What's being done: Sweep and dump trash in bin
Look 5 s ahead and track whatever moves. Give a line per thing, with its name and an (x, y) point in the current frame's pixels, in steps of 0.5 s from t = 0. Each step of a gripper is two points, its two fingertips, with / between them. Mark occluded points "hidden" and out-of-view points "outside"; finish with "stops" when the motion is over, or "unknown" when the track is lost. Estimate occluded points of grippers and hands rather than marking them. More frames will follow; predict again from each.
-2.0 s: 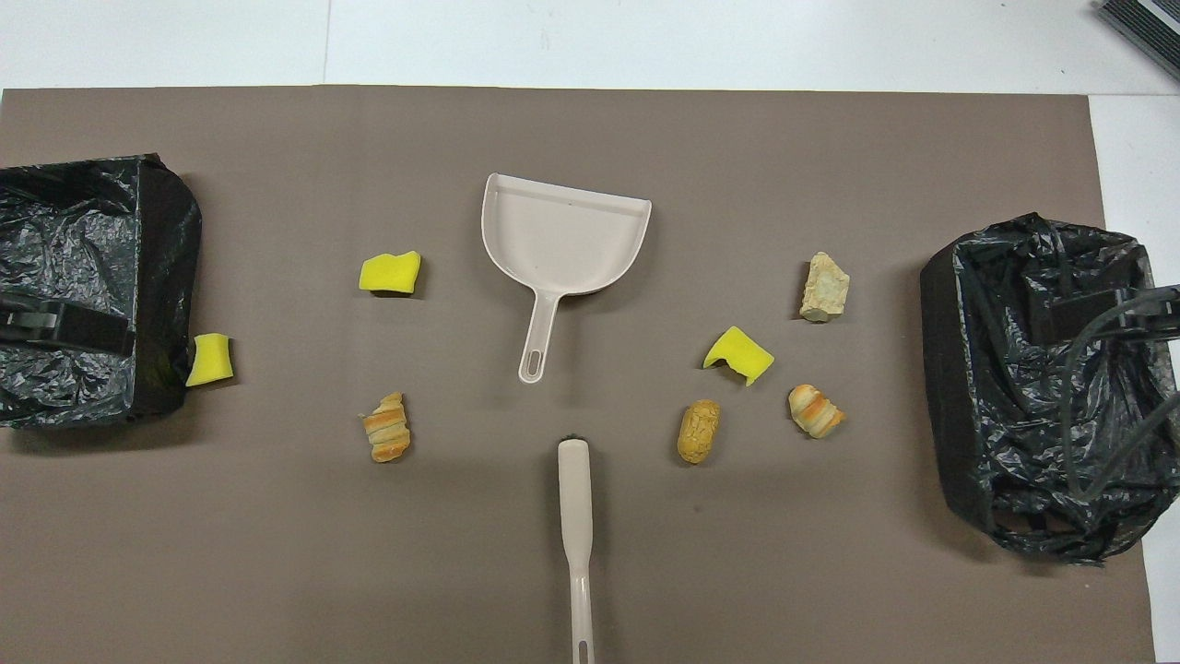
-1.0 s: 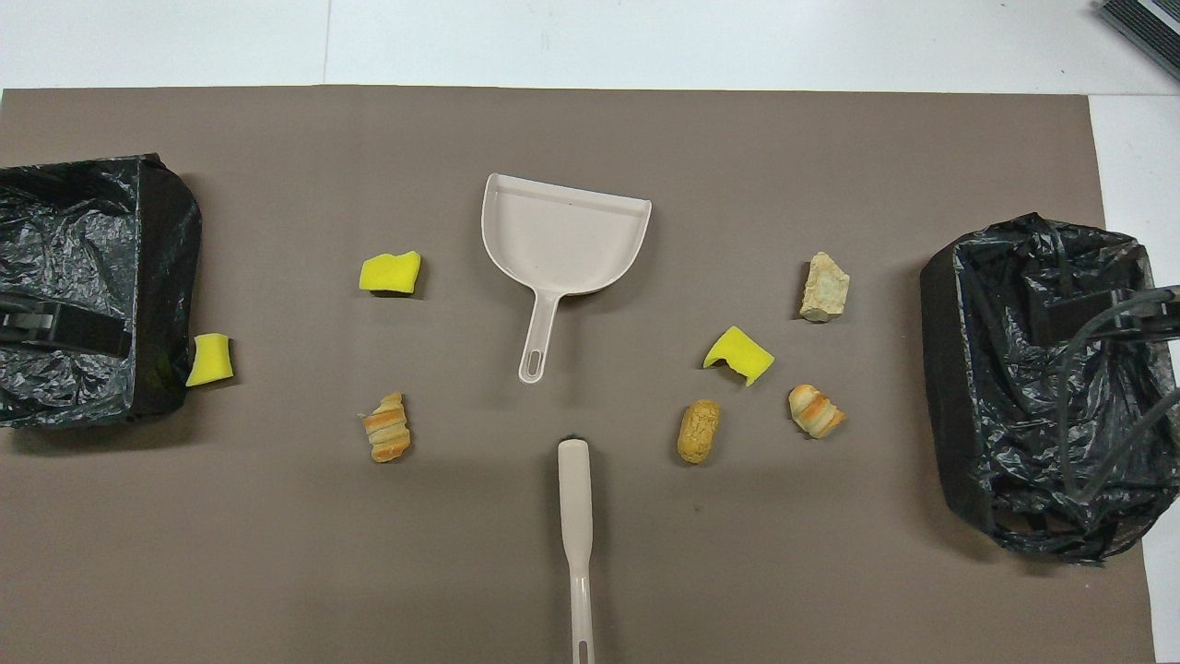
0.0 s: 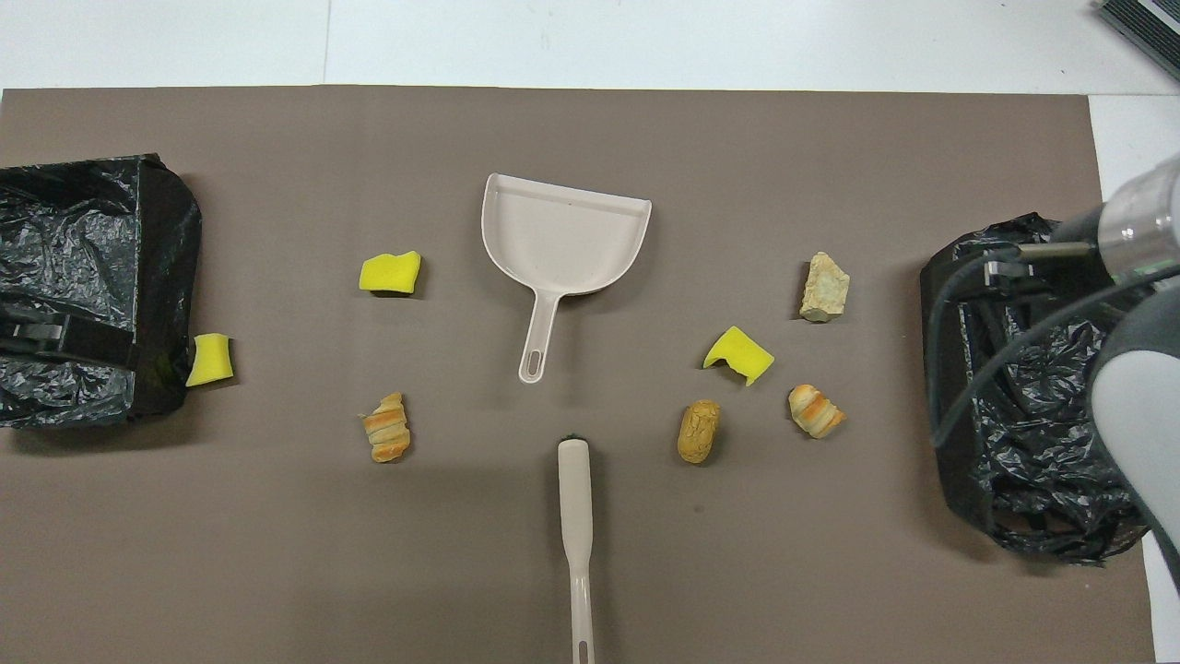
beige dustpan: (562, 255) (562, 255) (562, 255) (562, 255) (562, 255) (565, 255) (570, 247) (615, 189) (692, 192) (775, 250) (784, 289)
beige hand brush: (577, 544) (577, 544) (577, 544) (577, 544) (577, 544) (577, 544) (577, 544) (577, 544) (577, 544) (576, 544) (550, 530)
robot's left gripper: (124, 356)/(18, 349) (153, 352)/(52, 344) (270, 347)/(183, 331) (355, 426)/(274, 404) (434, 519)/(355, 492) (485, 559)/(409, 532) (543, 587)/(470, 562) (582, 596)/(510, 577) (612, 597)/(543, 582) (592, 589)/(572, 585) (563, 568)/(543, 567)
robot's right gripper: (1039, 299)/(939, 297) (892, 231)/(804, 214) (727, 246)/(652, 216) (619, 311)/(552, 277) (573, 335)/(509, 310) (554, 338)/(519, 326) (554, 325)/(532, 318) (620, 280)/(595, 277) (765, 280)/(740, 290) (914, 293)/(905, 318) (900, 285)/(897, 310)

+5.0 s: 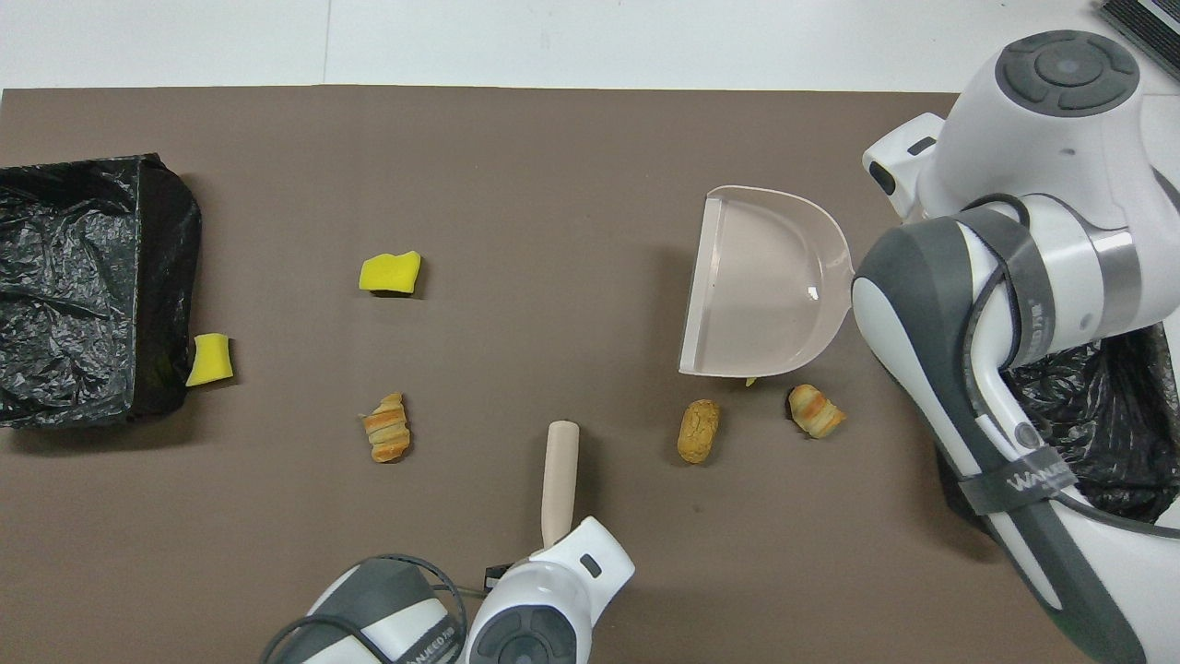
beige dustpan: (787, 288) (730, 317) (647, 330) (624, 344) (610, 365) (612, 372) (602, 380) (592, 378) stops
beige hand brush: (555, 535) (472, 441) (335, 400) (255, 407) (216, 403) (267, 378) (305, 345) (259, 332) (335, 332) (444, 361) (451, 383)
small yellow sponge piece: (210, 360) (210, 360) (210, 360) hidden hidden (243, 341) hidden (326, 310) (380, 313) (486, 341) (541, 373)
yellow sponge piece: (389, 273) (389, 273) (389, 273) (389, 273) (389, 273) (389, 273) (389, 273) (389, 273) (416, 264) (508, 262) (536, 262)
robot's left gripper: (566, 572)/(546, 571) (486, 471)/(464, 474) (356, 430)/(333, 435) (270, 438)/(247, 444) (222, 441)/(199, 448) (303, 404)/(283, 412) (333, 372)/(311, 378) (254, 363)/(232, 364) (336, 364)/(316, 363) (436, 386)/(417, 381) (527, 444)/(509, 437)
robot's right gripper: (902, 284)/(898, 310) (840, 311)/(837, 336) (743, 333)/(737, 357) (715, 351)/(709, 374) (693, 359)/(690, 383) (706, 350)/(707, 374) (687, 366)/(686, 389) stops

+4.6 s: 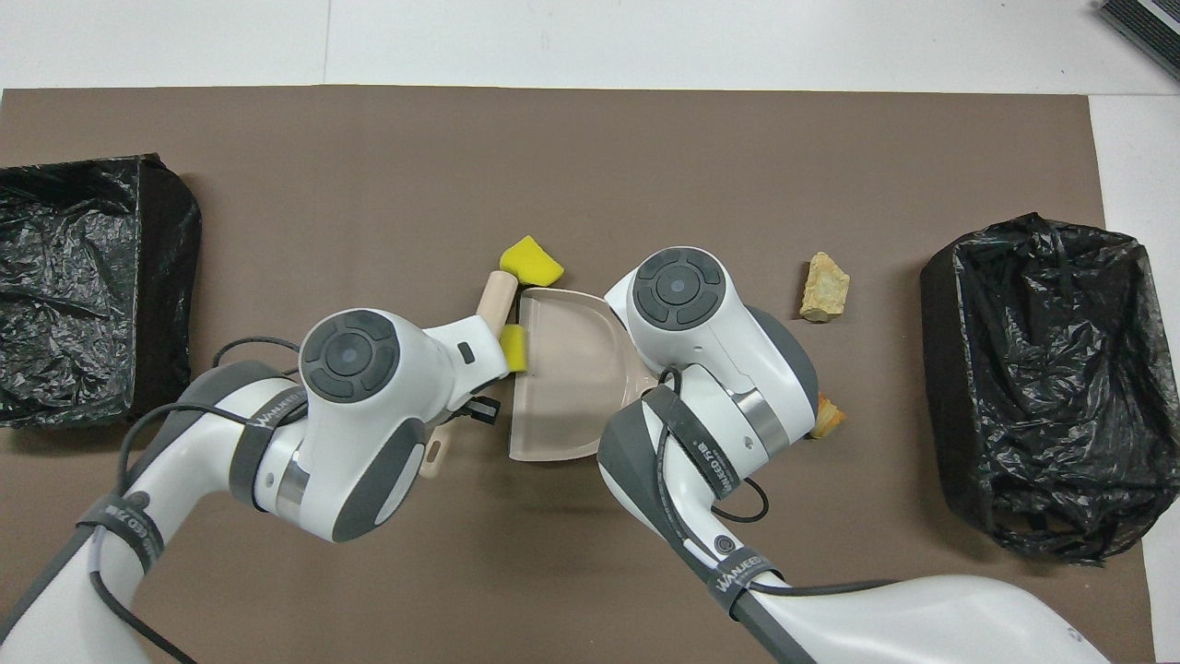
beige dustpan: (590, 378) (590, 378) (590, 378) (590, 377) (590, 376) (590, 376) (591, 376) (592, 375) (597, 372) (612, 366) (628, 359)
beige hand brush: (468, 369) (446, 387) (423, 405) (375, 443) (393, 479) (468, 453) (501, 434) (510, 410) (494, 358) (497, 318) (503, 318)
small yellow sponge piece: (511, 349) (549, 380) (588, 412) (590, 413) (590, 413) (590, 413) (591, 413) (592, 413) (595, 411) (607, 403) (620, 395)
yellow sponge piece: (531, 262) (537, 262) (544, 262) stops
striped croissant piece: hidden hidden hidden hidden (414, 416) (493, 390) (528, 385) (547, 378) (558, 376) (574, 365) (589, 355)
robot's left gripper: (462, 399)/(444, 393) (529, 447)/(510, 440) (440, 433)/(418, 434) (383, 464)/(363, 475) (414, 505)/(395, 515) (481, 477)/(461, 479) (541, 486)/(521, 485) (547, 460)/(525, 459) (481, 392)/(460, 393) (512, 341)/(492, 342) (509, 351)/(490, 351)
robot's right gripper: (683, 367)/(681, 390) (683, 368)/(681, 390) (683, 368)/(681, 390) (683, 368)/(681, 390) (684, 369)/(682, 391) (684, 369)/(682, 392) (684, 369)/(682, 392) (684, 369)/(682, 392) (691, 379)/(686, 401) (710, 382)/(703, 404) (723, 385)/(713, 406)

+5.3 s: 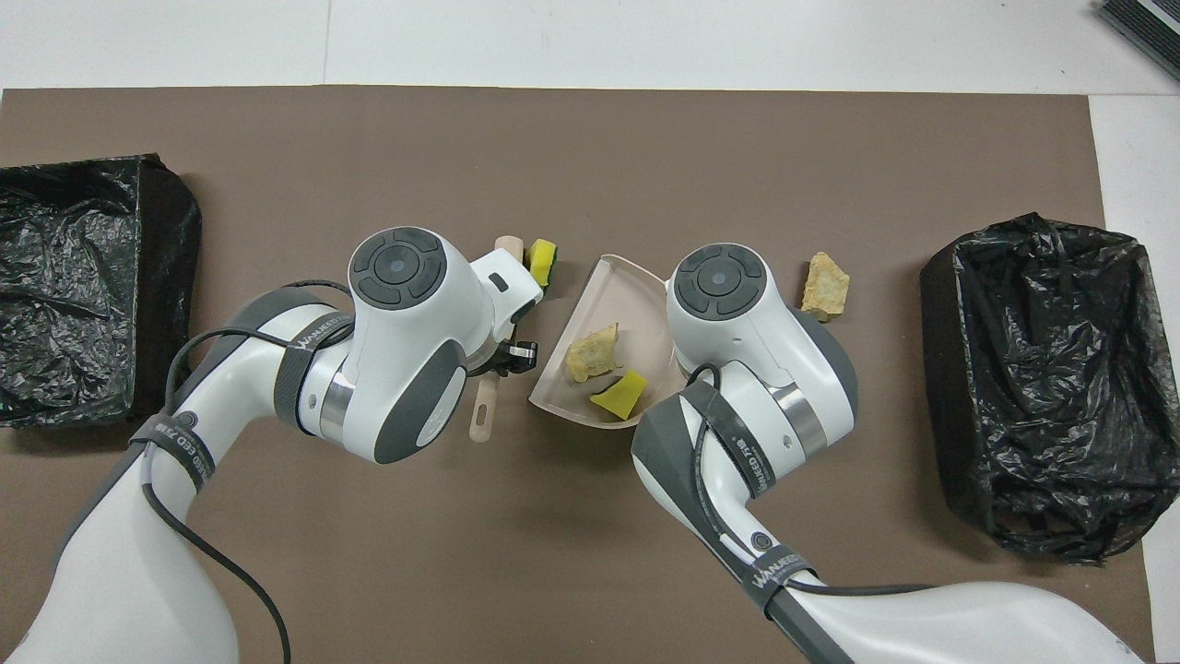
beige dustpan: (631, 358) (631, 358) (631, 358) (645, 340) (753, 293) (979, 266) (1106, 309) (1116, 337) (1114, 349) (1104, 355) (1143, 348)
beige hand brush: (496, 334) (546, 365) (525, 357) (468, 341) (405, 331) (379, 329) stops
small yellow sponge piece: (621, 395) (621, 395) (624, 396) (639, 385) (744, 350) (972, 326) (1112, 363) (1115, 397) (1111, 414) (1074, 420) (1042, 423)
yellow sponge piece: (542, 264) (605, 305) (619, 315) (632, 302) (733, 256) (952, 231) (1076, 277) (1077, 311) (1034, 331) (1009, 339) (1009, 339)
striped croissant piece: (590, 354) (596, 357) (602, 360) (618, 349) (721, 308) (943, 286) (1075, 328) (1080, 361) (1079, 378) (1045, 383) (1023, 384)
robot's left gripper: (502, 364)/(483, 363) (546, 395)/(527, 391) (541, 396)/(520, 392) (478, 376)/(456, 374) (402, 362)/(380, 365) (390, 362)/(367, 365) stops
robot's right gripper: (724, 387)/(713, 408) (724, 387)/(713, 408) (724, 387)/(713, 408) (724, 380)/(714, 401) (861, 325)/(851, 349) (1115, 296)/(1108, 322) outside outside outside outside outside

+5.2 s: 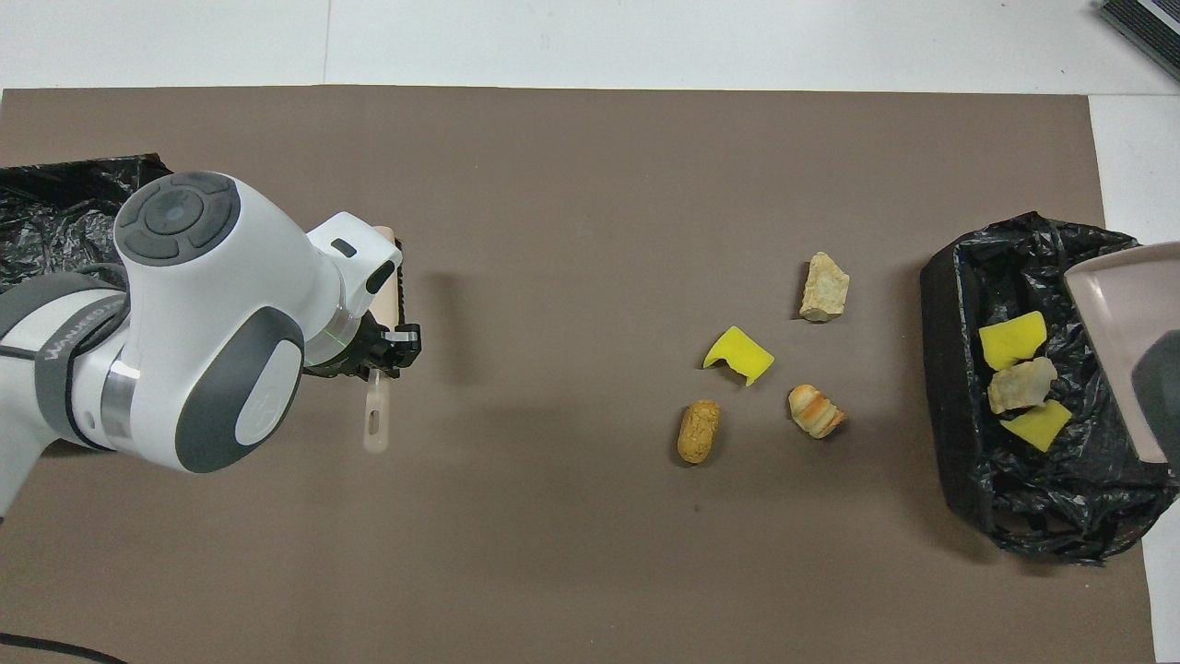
beige dustpan: (1171, 343) (1113, 286) (929, 240) (713, 254) (632, 273) (568, 263) (549, 261) stops
beige hand brush: (380, 332) (380, 332) (388, 352) (422, 431) (496, 518) (533, 547) (555, 576) stops
robot's left gripper: (391, 365)/(369, 368) (391, 365)/(369, 368) (395, 373)/(372, 377) (433, 462)/(411, 462) (503, 553)/(482, 554) (543, 586)/(523, 586) (568, 620)/(547, 620) (572, 626)/(547, 626) (571, 605)/(497, 611) (529, 598)/(450, 593) (404, 482)/(319, 479)
robot's right gripper: outside outside (1018, 292)/(1001, 319) (766, 348)/(741, 361) (684, 367)/(659, 373) (597, 347)/(574, 350) (564, 351)/(540, 352) (564, 348)/(537, 347) (598, 333)/(528, 330) (705, 328)/(623, 328) (712, 436)/(628, 441)

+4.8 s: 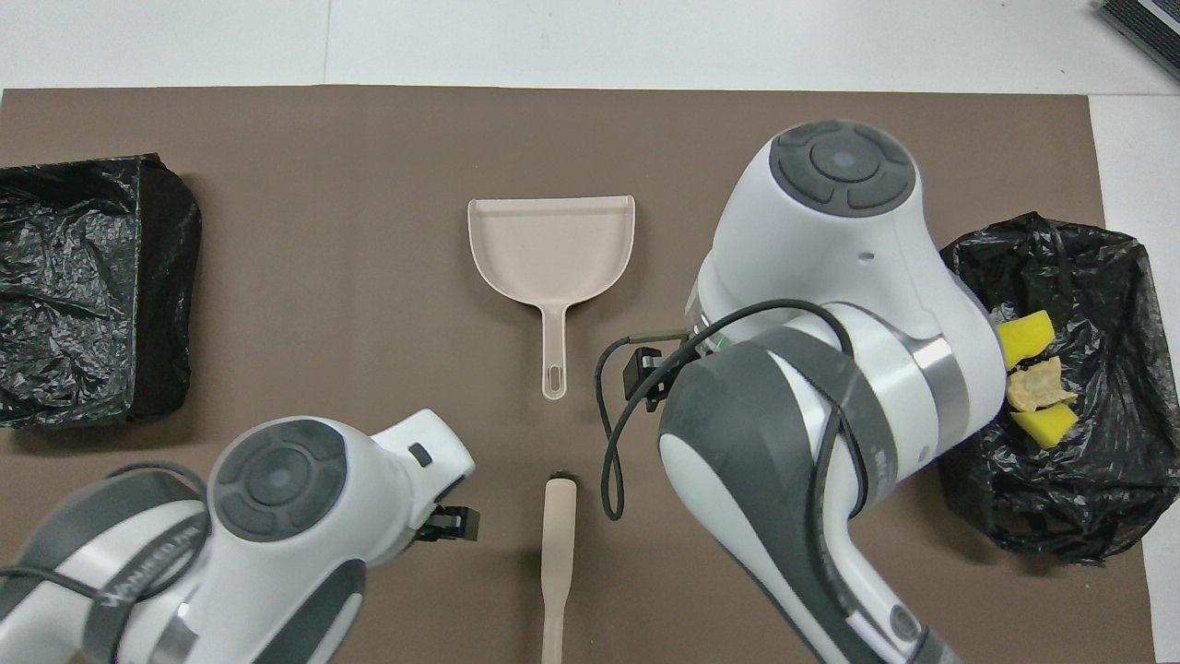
beige hand brush: (557, 581) (557, 581) (557, 581) (557, 581) (560, 581) (567, 577) (645, 530) (783, 448) (860, 393) (877, 364) (899, 325)
robot's left gripper: (452, 525)/(369, 520) (303, 440)/(215, 432) (216, 412)/(124, 400) (220, 388)/(128, 377) (222, 387)/(132, 376) (233, 373)/(144, 361) (299, 356)/(216, 342) (446, 342)/(373, 333) (561, 341)/(491, 342) (589, 352)/(523, 355) (579, 358)/(543, 360)
robot's right gripper: (738, 397)/(652, 402) (667, 521)/(586, 519) (607, 595)/(532, 583) (586, 642)/(514, 635) (581, 661)/(529, 656) (560, 660)/(540, 657) (628, 616)/(606, 611) (803, 509)/(780, 507) (891, 458)/(869, 461) (912, 429)/(891, 434) (950, 365)/(930, 373)

